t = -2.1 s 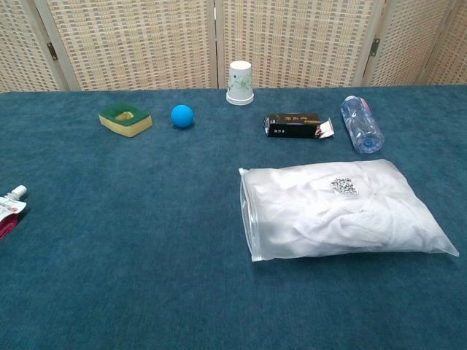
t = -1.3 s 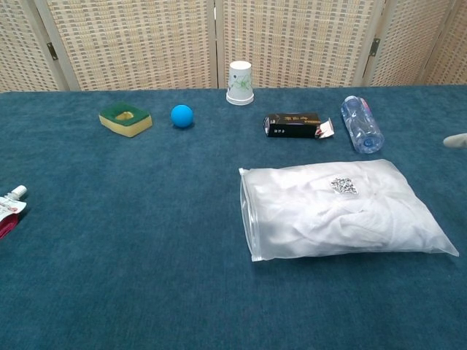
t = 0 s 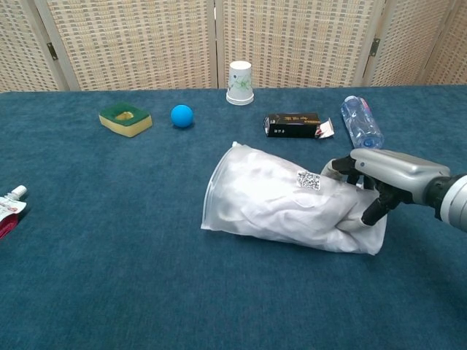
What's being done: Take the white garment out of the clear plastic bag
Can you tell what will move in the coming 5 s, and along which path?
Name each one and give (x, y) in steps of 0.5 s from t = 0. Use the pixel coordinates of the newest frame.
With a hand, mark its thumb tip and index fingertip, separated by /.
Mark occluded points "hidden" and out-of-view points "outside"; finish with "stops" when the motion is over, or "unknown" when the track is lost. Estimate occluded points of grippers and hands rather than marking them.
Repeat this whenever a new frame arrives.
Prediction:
clear plastic zip bag: (291, 203) (293, 188) (284, 132) (246, 108) (221, 99) (212, 99) (217, 92) (212, 89) (212, 90) (217, 94) (216, 94)
white garment: (293, 203) (296, 188) (286, 132) (249, 108) (225, 99) (217, 100) (223, 93) stops
left robot hand: outside outside outside (9, 119)/(26, 55) (62, 135)/(82, 65) (88, 106)/(109, 35) (108, 120)/(133, 45) (105, 110)/(122, 27) (104, 111)/(126, 29) (118, 112)/(154, 41) (134, 88)/(157, 40)
right robot hand: (339, 226)/(322, 179) (338, 203)/(325, 159) (339, 158)/(332, 105) (321, 147)/(312, 82) (307, 141)/(300, 67) (306, 145)/(296, 68) (301, 137)/(292, 58) (305, 135)/(296, 54) (303, 136)/(293, 52) (300, 139)/(290, 56) (298, 141)/(289, 59)

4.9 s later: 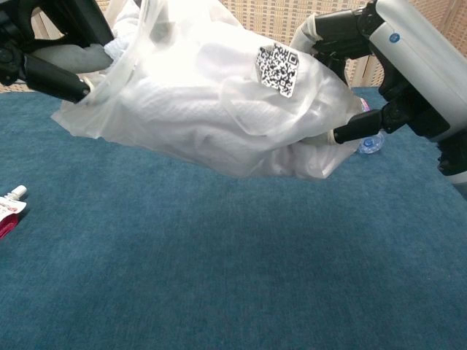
clear plastic zip bag: (217, 93) (209, 98) (230, 112) (256, 131) (269, 168) (247, 214) (247, 214) (247, 214) (241, 216) (236, 213) (260, 201)
white garment: (220, 92) (216, 98) (220, 109) (220, 125) (208, 162) (200, 206) (198, 206) (197, 206) (193, 208) (189, 207) (185, 198)
left robot hand: (136, 91)/(161, 38) (126, 74)/(141, 47) (97, 74)/(112, 64) (82, 87)/(92, 77) (80, 107)/(87, 95) (98, 151)/(108, 139) (93, 155)/(102, 144) (88, 156)/(97, 145) (85, 155)/(94, 144) (83, 156)/(92, 146) (64, 152)/(71, 141)
right robot hand: (298, 139)/(289, 57) (301, 147)/(290, 70) (312, 152)/(304, 87) (329, 162)/(317, 106) (334, 185)/(302, 113) (345, 179)/(317, 101) (365, 209)/(350, 170) (353, 240)/(337, 201) (333, 249)/(322, 213) (323, 228)/(322, 215) (360, 199)/(361, 191)

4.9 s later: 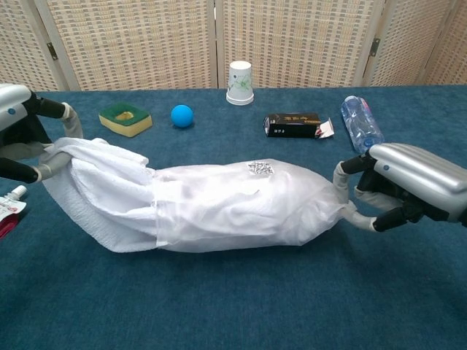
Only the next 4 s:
clear plastic zip bag: (247, 206) (314, 179) (396, 149) (392, 148) (394, 147) (411, 168) (409, 205) stops
white garment: (189, 202) (167, 180) (179, 194) (188, 219) (188, 229) stops
left robot hand: (69, 155)/(77, 144) (41, 138)/(47, 128) (32, 133)/(39, 122) (23, 147)/(43, 98) (2, 153)/(34, 70) (0, 149)/(11, 66) outside outside outside
right robot hand: (342, 211)/(343, 202) (433, 153)/(434, 146) (466, 117)/(466, 109) outside outside outside outside outside outside

